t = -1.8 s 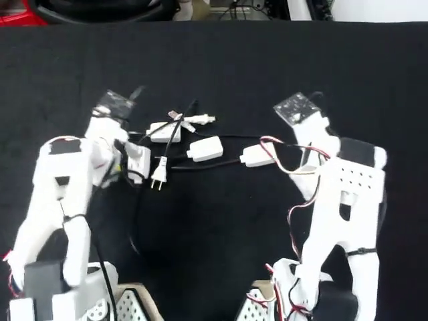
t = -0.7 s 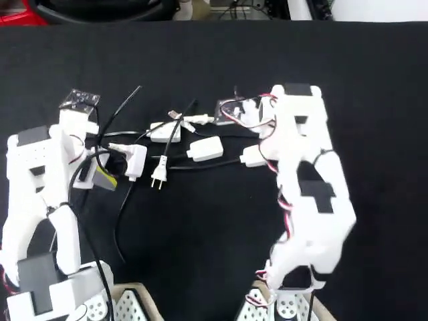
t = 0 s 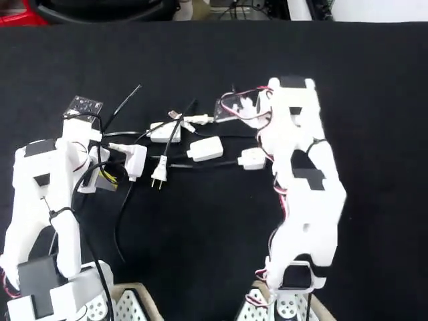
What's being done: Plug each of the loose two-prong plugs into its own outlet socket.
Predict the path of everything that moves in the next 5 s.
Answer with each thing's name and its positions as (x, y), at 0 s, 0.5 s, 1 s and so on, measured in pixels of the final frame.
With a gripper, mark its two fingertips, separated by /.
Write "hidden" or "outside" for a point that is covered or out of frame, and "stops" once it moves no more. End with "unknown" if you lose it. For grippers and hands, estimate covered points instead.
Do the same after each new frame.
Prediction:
white outlet socket with black cord: (255, 159) (270, 123) (238, 157) (206, 191) (174, 225) stops
white two-prong plug with black cord: (160, 173) (160, 173) hidden hidden hidden hidden (165, 167) (163, 168) (164, 168) (169, 171) (190, 187)
left gripper: (102, 156)/(118, 183) (94, 154)/(110, 180) (87, 154)/(102, 177) (79, 153)/(95, 174) (72, 153)/(87, 171) (76, 158)/(90, 175) (81, 159)/(94, 175) (84, 156)/(96, 171) stops
right gripper: (261, 169)/(260, 147) (281, 136)/(281, 110) (246, 163)/(243, 141) (210, 190)/(205, 172) (175, 217)/(167, 203) (168, 203)/(170, 187) (164, 180)/(175, 173) (163, 168)/(179, 168) (162, 166)/(178, 165) (164, 167)/(177, 165) (184, 181)/(195, 178)

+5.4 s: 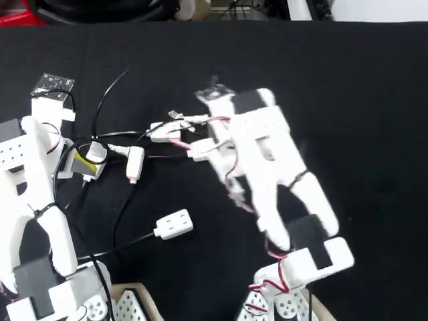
white two-prong plug with black cord: (235, 191) (246, 232) (250, 248) (248, 247) (238, 204) (181, 197) (189, 201) (166, 209) (148, 215) hidden (187, 207)
left gripper: (86, 156)/(98, 171) (90, 160)/(103, 180) (92, 161)/(105, 183) (92, 161)/(105, 183) (92, 164)/(106, 187) (96, 175)/(112, 199) (106, 185)/(122, 210) (112, 173)/(128, 191) (120, 168)/(137, 179) (138, 186)/(156, 197) (125, 182)/(142, 191)
right gripper: (228, 186)/(238, 182) (238, 224)/(247, 219) (240, 239)/(250, 234) (238, 238)/(247, 233) (233, 202)/(243, 199) (179, 204)/(187, 195) (185, 207)/(195, 199) (165, 215)/(174, 206) (150, 221)/(159, 211) (157, 218)/(166, 208) (178, 214)/(187, 204)

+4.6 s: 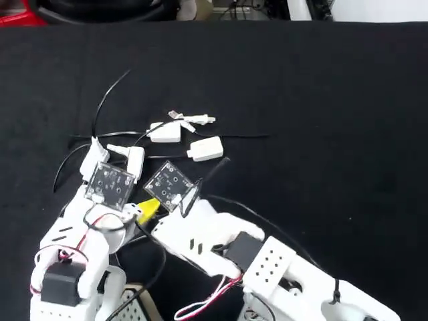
white outlet socket with black cord: hidden (174, 225) (174, 225) (174, 227) (174, 230) (174, 235) (149, 219) (128, 201) (126, 195) stops
white two-prong plug with black cord: hidden (187, 207) hidden hidden hidden hidden hidden hidden hidden (124, 173) (124, 173)
white outlet socket with inserted plug: (132, 161) (132, 161) (132, 161) (132, 161) (132, 161) (132, 161) (132, 161) (135, 152) (136, 146) stops
left gripper: (141, 189)/(160, 201) (120, 181)/(137, 189) (109, 187)/(125, 194) (105, 188)/(121, 195) (105, 187)/(120, 195) (105, 187)/(120, 195) (104, 187)/(120, 195) (98, 187)/(114, 193) (94, 186)/(109, 192) stops
right gripper: (158, 217)/(167, 207) (183, 213)/(192, 203) (181, 219)/(189, 209) (180, 222)/(188, 212) (179, 224)/(187, 215) (175, 226)/(184, 217) (146, 207)/(156, 200) (123, 186)/(135, 179) (169, 165)/(177, 152) (213, 142)/(216, 123) (202, 129)/(204, 112)

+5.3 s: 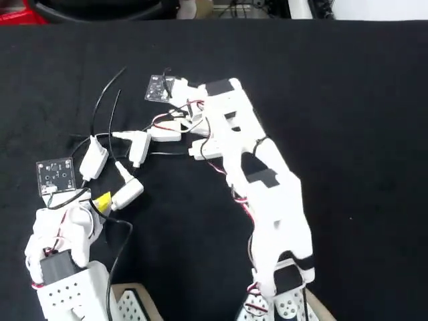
white two-prong plug with black cord: (201, 120) hidden hidden hidden hidden (253, 247) (252, 247) (251, 246) (249, 246) (245, 246) (242, 247)
right gripper: (199, 127)/(201, 113) (214, 141)/(216, 127) (228, 154)/(231, 142) (240, 173)/(244, 162) (242, 213)/(248, 203) (243, 244)/(251, 236) (241, 243)/(250, 235) (239, 242)/(248, 234) (237, 241)/(247, 233) (234, 240)/(247, 234) (231, 238)/(247, 236)

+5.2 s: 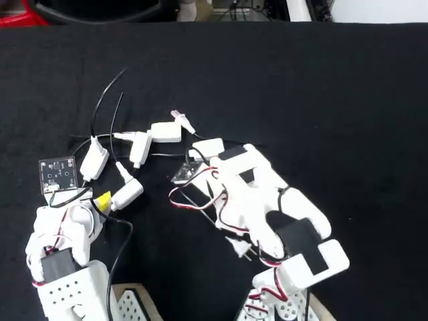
left gripper: (95, 185)/(110, 191) (97, 185)/(112, 192) (98, 185)/(114, 192) (98, 185)/(114, 192) (98, 185)/(114, 192) (98, 185)/(114, 192) (83, 175)/(108, 177) (124, 160)/(170, 168) (124, 161)/(172, 173) (56, 167)/(106, 153) (58, 170)/(106, 155)
right gripper: (230, 238)/(247, 236) (234, 245)/(251, 241) (238, 249)/(253, 244) (232, 245)/(245, 240) (225, 239)/(234, 232) (227, 232)/(236, 224) (220, 193)/(229, 185) (189, 209)/(196, 199) (192, 203)/(200, 195) (224, 167)/(235, 163) (228, 159)/(239, 157)

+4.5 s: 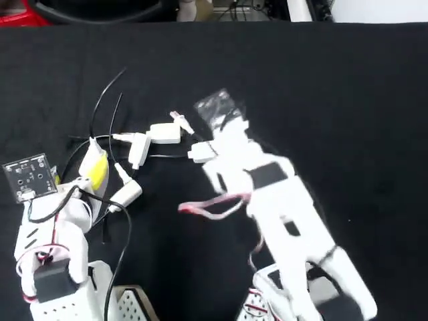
white outlet socket with black cord: (126, 195) (126, 195) (126, 195) (126, 195) (126, 195) (126, 195) (126, 195) (126, 195) (122, 199) (114, 209) (109, 217)
white two-prong plug with black cord: (123, 174) (123, 174) (123, 174) (123, 174) (123, 174) (123, 174) (123, 174) (123, 174) (117, 178) (108, 188) (104, 194)
white outlet socket with black cord: (206, 151) (206, 151) (206, 151) (206, 151) (206, 151) (206, 151) (206, 152) (206, 153) (183, 165) (143, 186) (126, 192)
white outlet socket with inserted plug: (93, 160) (93, 160) (93, 160) (93, 160) (93, 160) (93, 160) (93, 160) (93, 160) (87, 159) (82, 158) (82, 158)
white outlet socket with inserted plug: (136, 148) (136, 148) (136, 148) (136, 148) (136, 148) (136, 148) (136, 148) (136, 148) (122, 149) (104, 152) (101, 154)
left gripper: (56, 167)/(106, 153) (58, 170)/(106, 155) (59, 172)/(106, 158) (59, 172)/(106, 158) (68, 176)/(100, 176) (91, 191)/(106, 198) stops
right gripper: (224, 167)/(235, 163) (228, 159)/(239, 157) (223, 152)/(234, 150) (221, 150)/(232, 148) (222, 150)/(233, 148) (214, 151)/(225, 148) (220, 142)/(231, 139) (213, 148)/(223, 145) (185, 156)/(195, 152) (142, 176)/(152, 170) (127, 186)/(137, 177)

